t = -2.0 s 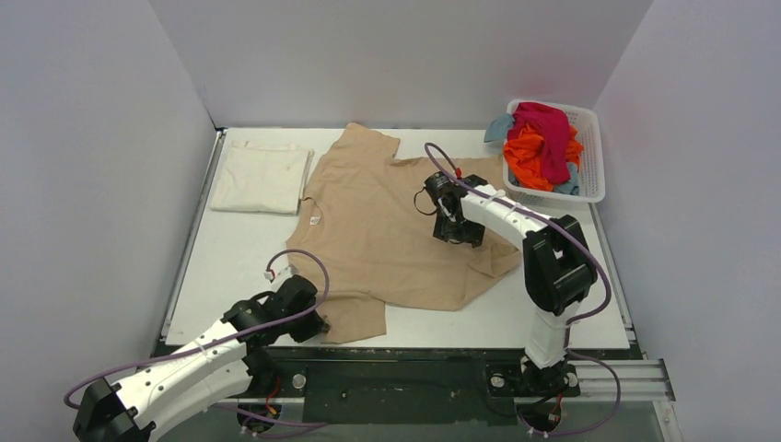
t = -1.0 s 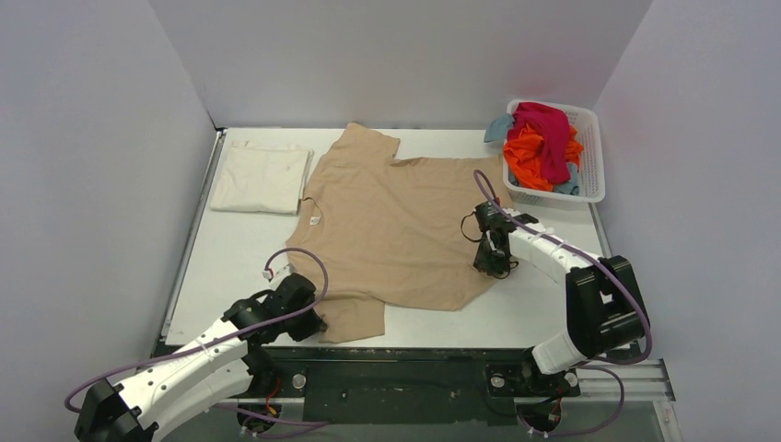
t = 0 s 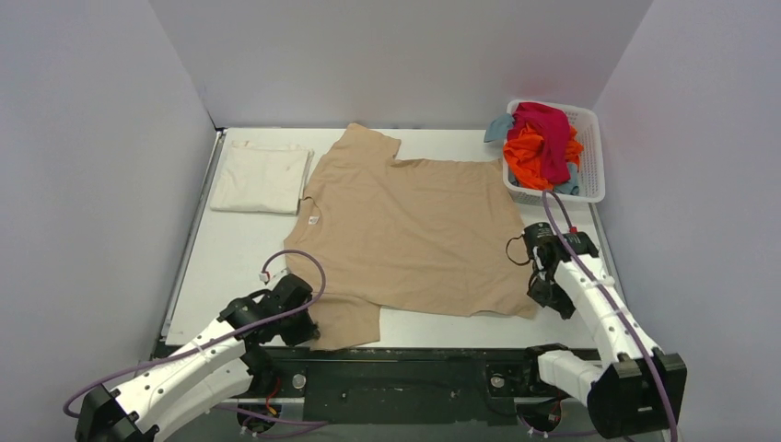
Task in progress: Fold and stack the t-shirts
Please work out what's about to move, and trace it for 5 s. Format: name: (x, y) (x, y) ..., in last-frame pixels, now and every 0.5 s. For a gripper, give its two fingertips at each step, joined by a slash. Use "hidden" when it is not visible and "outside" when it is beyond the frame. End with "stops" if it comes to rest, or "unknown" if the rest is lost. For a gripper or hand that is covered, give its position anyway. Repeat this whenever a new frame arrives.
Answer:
tan t-shirt: (397, 237) (397, 237) (397, 237) (397, 237) (397, 237) (401, 230) (405, 215) (405, 211) (405, 210) (405, 210) (404, 223)
robot's left gripper: (318, 334)/(318, 334) (319, 332)/(319, 332) (319, 332)/(319, 332) (318, 332)/(318, 332) (321, 324)/(321, 324) (328, 275)/(328, 275) (320, 225)/(320, 225) (323, 202)/(323, 202) (308, 192)/(328, 176) (308, 235)/(330, 217) (309, 250)/(331, 231)
robot's right gripper: (540, 305)/(554, 313) (513, 311)/(527, 325) (518, 310)/(526, 320) (525, 306)/(525, 306) (523, 309)/(523, 309) (526, 287)/(526, 287) (527, 252)/(527, 252) (523, 228)/(523, 228) (519, 213)/(535, 223) (473, 237)/(497, 247) (489, 245)/(510, 257)

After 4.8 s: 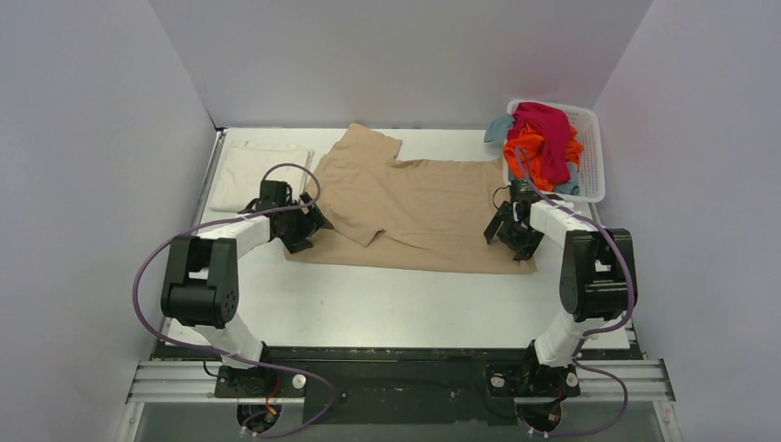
tan t-shirt: (406, 211) (400, 247) (398, 263) stops
robot's left gripper: (311, 245)/(332, 227) (294, 286)/(316, 265) (287, 295)/(312, 273) (319, 291)/(344, 273) (329, 292)/(353, 275) (345, 270)/(369, 254) (355, 208)/(384, 199) (314, 282)/(344, 271) (324, 266)/(352, 254) (335, 195)/(362, 181) (335, 144)/(363, 137)
robot's right gripper: (489, 244)/(510, 256) (484, 272)/(504, 285) (490, 291)/(513, 305) (460, 294)/(483, 303) (461, 303)/(483, 313) (461, 303)/(483, 312) (464, 297)/(486, 307) (465, 300)/(489, 309) (465, 300)/(488, 309) (474, 283)/(499, 293) (508, 239)/(534, 254)

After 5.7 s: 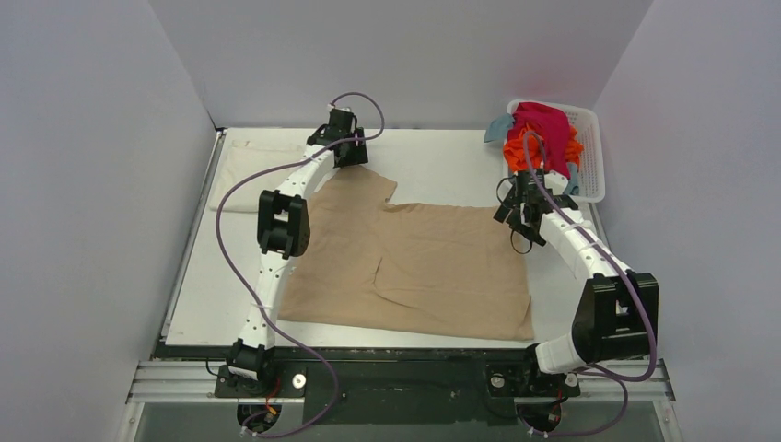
robot's left gripper: (342, 163)/(364, 159) (348, 166)/(360, 164) (357, 175)/(357, 175) (347, 175)/(347, 175) (353, 180)/(353, 180) (354, 186)/(354, 186) (355, 182)/(355, 182) (350, 180)/(350, 180) (349, 188)/(349, 188) (346, 198)/(346, 198) (329, 222)/(329, 222)
robot's right gripper: (503, 220)/(527, 233) (500, 219)/(523, 232) (498, 215)/(519, 226) (488, 192)/(504, 200) (494, 204)/(504, 209) (495, 206)/(506, 212) (488, 204)/(498, 212) (485, 209)/(488, 211) (489, 212)/(489, 212) (489, 219)/(489, 219) (485, 243)/(485, 243)

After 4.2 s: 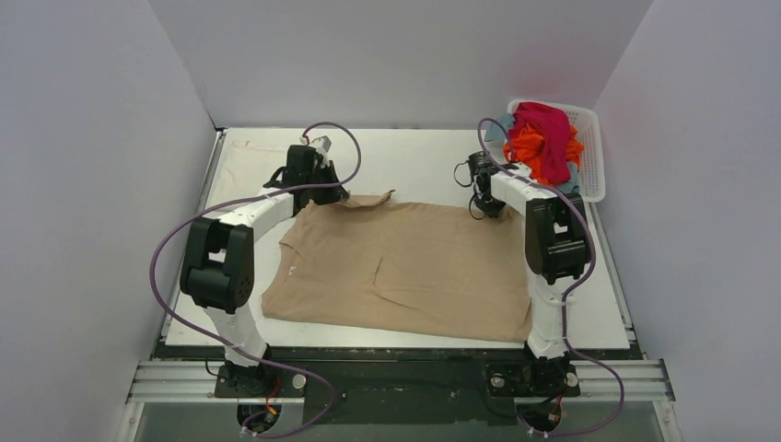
tan t-shirt: (399, 266) (399, 273) (400, 279) (400, 286) (400, 287) (400, 288) (400, 288) (397, 288) (395, 288) (404, 265) (409, 244)
robot's left gripper: (347, 194)/(347, 194) (342, 204)/(342, 204) (323, 232)/(323, 232) (311, 246)/(311, 246) (302, 284)/(308, 279) (284, 279)/(307, 259) (326, 275)/(351, 260) (311, 286)/(337, 269) (322, 257)/(349, 242) (372, 195)/(397, 183) (415, 151)/(430, 136)
robot's right gripper: (489, 214)/(489, 214) (488, 220)/(488, 220) (485, 251)/(485, 251) (495, 253)/(495, 253) (496, 274)/(506, 279) (490, 252)/(522, 271) (454, 241)/(483, 254) (497, 267)/(526, 284) (458, 259)/(488, 269) (439, 290)/(468, 292) (393, 316)/(418, 309)

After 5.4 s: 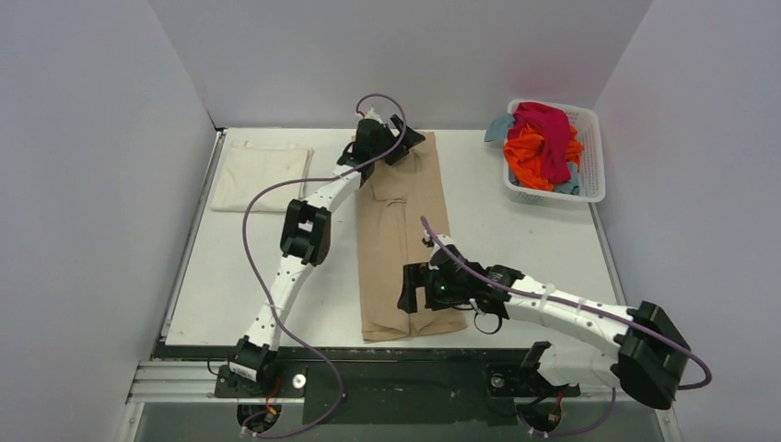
tan t-shirt: (405, 239) (406, 238) (406, 238) (406, 237) (403, 220) (402, 203) (402, 198) stops
robot's left gripper: (409, 147)/(425, 134) (386, 190)/(416, 186) (351, 337)/(375, 333) (374, 332)/(374, 332) (374, 276)/(374, 276) (370, 220)/(370, 220) (366, 208)/(366, 208) (356, 211)/(372, 200) (335, 219)/(358, 205) (333, 260)/(358, 246) (347, 263)/(369, 252)
robot's right gripper: (398, 306)/(424, 299) (451, 285)/(480, 294) (453, 316)/(472, 323) (451, 320)/(451, 320) (441, 281)/(441, 281) (437, 221)/(437, 221) (433, 206)/(433, 206) (426, 196)/(438, 204) (414, 211)/(437, 218) (385, 200)/(405, 203) (388, 182)/(408, 186)

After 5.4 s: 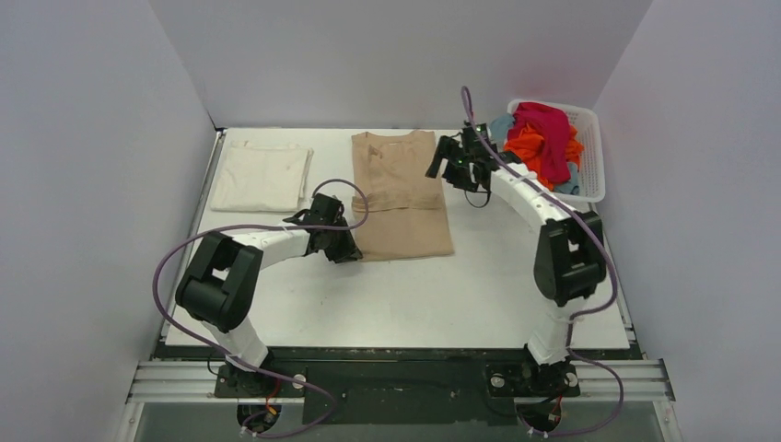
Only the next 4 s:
tan t-shirt: (400, 197) (400, 197) (399, 217) (393, 263) (392, 251) (391, 247) stops
robot's left gripper: (356, 258)/(362, 255) (361, 257)/(361, 257) (357, 267)/(357, 267) (341, 314)/(341, 314) (336, 254)/(336, 254) (334, 219)/(334, 219) (338, 212)/(339, 211) (333, 193)/(355, 179) (351, 213)/(371, 198)
robot's right gripper: (426, 174)/(449, 181) (444, 248)/(458, 254) (445, 264)/(445, 264) (446, 316)/(446, 316) (446, 254)/(446, 254) (437, 215)/(437, 215) (432, 203)/(432, 203) (427, 185)/(448, 197) (402, 196)/(421, 207)

